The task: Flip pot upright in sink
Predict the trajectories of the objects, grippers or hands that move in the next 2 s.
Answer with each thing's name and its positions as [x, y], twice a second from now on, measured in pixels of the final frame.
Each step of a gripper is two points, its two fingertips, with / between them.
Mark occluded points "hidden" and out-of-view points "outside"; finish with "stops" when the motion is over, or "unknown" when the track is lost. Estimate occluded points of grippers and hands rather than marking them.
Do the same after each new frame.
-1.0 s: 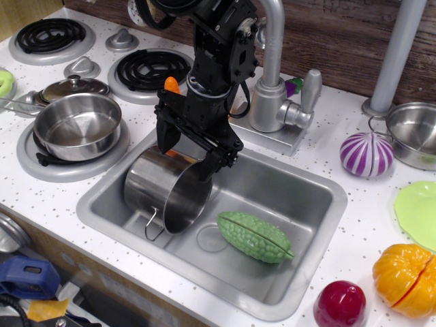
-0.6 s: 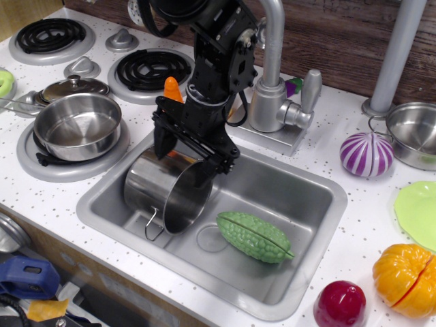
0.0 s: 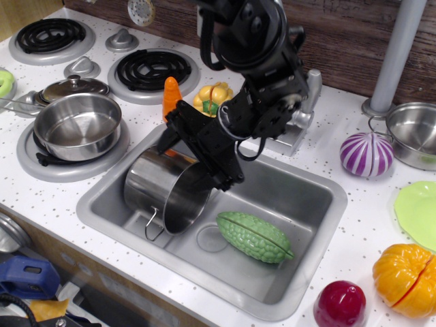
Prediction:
tall steel pot: [168, 191] [165, 191] [161, 189] [168, 196] [169, 200]
black robot gripper: [158, 151]/[191, 187] [143, 149]/[174, 186] [144, 152]/[168, 172] [131, 170]/[142, 179] [125, 173]/[134, 182]

